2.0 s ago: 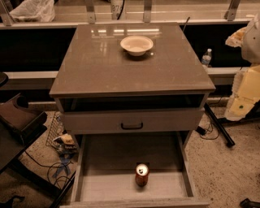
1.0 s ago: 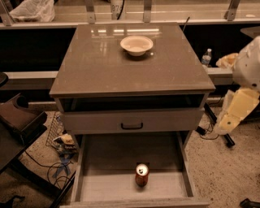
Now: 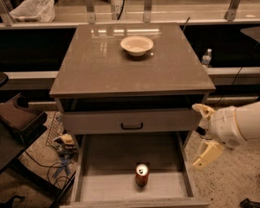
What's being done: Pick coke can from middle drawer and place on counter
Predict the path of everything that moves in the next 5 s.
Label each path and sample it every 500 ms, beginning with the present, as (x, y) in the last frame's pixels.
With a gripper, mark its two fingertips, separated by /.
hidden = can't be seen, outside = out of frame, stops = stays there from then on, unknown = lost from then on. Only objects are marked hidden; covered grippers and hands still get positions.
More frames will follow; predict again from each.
white gripper with yellow fingers: (193, 167)/(193, 106) (184, 178)/(185, 118) (177, 184)/(178, 128) (171, 189)/(173, 137) (165, 193)/(167, 146) (159, 195)/(161, 150) (152, 195)/(155, 152) (146, 193)/(149, 153) (140, 189)/(142, 156) (136, 185)/(138, 160) (136, 181)/(136, 164)

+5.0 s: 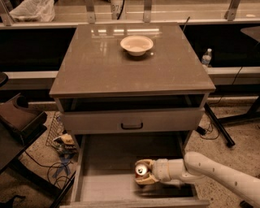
red coke can: (141, 175) (139, 178) (136, 172) (134, 162) (132, 152) (129, 131) (126, 113) (125, 112) (121, 102) (116, 88) (108, 70)
white gripper with yellow fingers: (136, 181)/(136, 164) (133, 184)/(133, 166) (130, 177)/(131, 159) (126, 165)/(128, 148) (122, 154)/(126, 137) (118, 132)/(122, 115) (113, 114)/(119, 98) (112, 114)/(118, 96) (108, 104)/(114, 87) (102, 88)/(108, 72) (94, 68)/(101, 54)

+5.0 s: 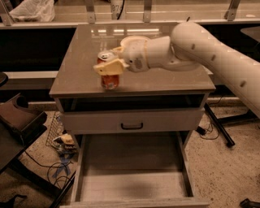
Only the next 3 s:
red coke can: (108, 70) (96, 64) (87, 62) (85, 63) (84, 63) stops
white gripper with yellow fingers: (94, 68)/(101, 54) (82, 61)/(89, 49) (73, 59)/(80, 48) (71, 60)/(79, 49) (70, 61)/(77, 50) (69, 64)/(78, 48) (69, 74)/(84, 44)

